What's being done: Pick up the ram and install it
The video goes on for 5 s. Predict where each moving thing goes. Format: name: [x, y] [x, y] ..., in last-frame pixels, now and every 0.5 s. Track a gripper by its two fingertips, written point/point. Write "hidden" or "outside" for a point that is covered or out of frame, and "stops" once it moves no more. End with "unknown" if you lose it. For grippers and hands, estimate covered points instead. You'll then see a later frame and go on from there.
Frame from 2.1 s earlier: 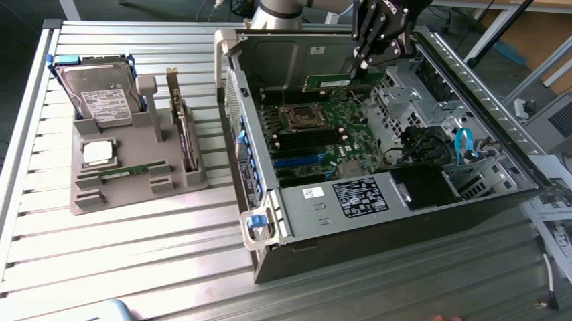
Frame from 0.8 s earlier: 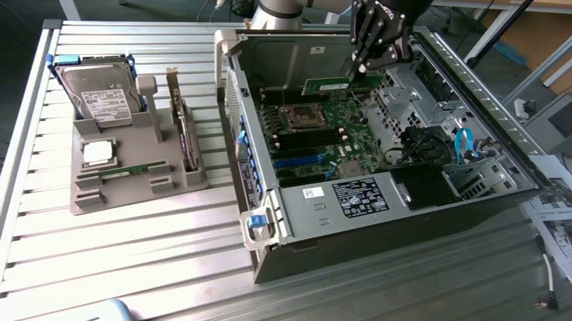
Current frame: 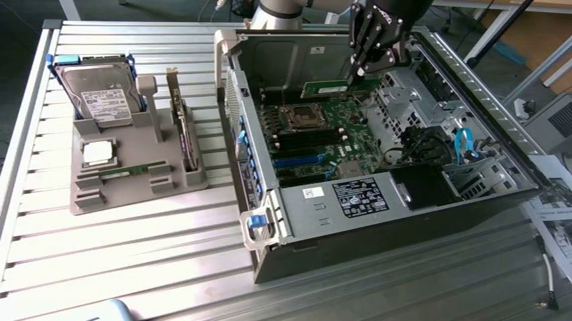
green RAM stick: [339, 88] [338, 90] [337, 92] [336, 94] [336, 96] [334, 99] [334, 101] [333, 103] [332, 105] stops
gripper: [354, 82]/[354, 82] [353, 83]/[353, 84] [352, 85]/[353, 86] [351, 88]/[351, 88] [350, 90]/[350, 91] [348, 93]/[349, 94] [347, 95]/[348, 96] [346, 98]/[347, 98] stops

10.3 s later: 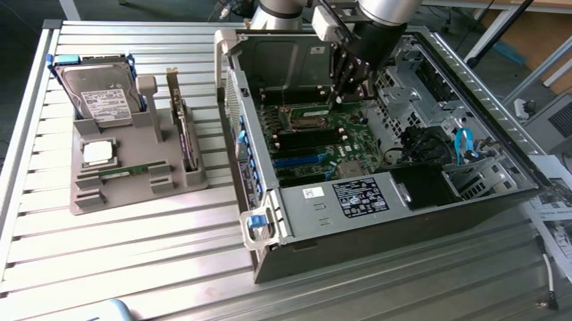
green RAM stick: [322, 111] [321, 114] [320, 117] [319, 119] stops
gripper: [335, 107]/[335, 107] [333, 109]/[334, 110] [332, 113]/[332, 113] [330, 116]/[331, 117] stops

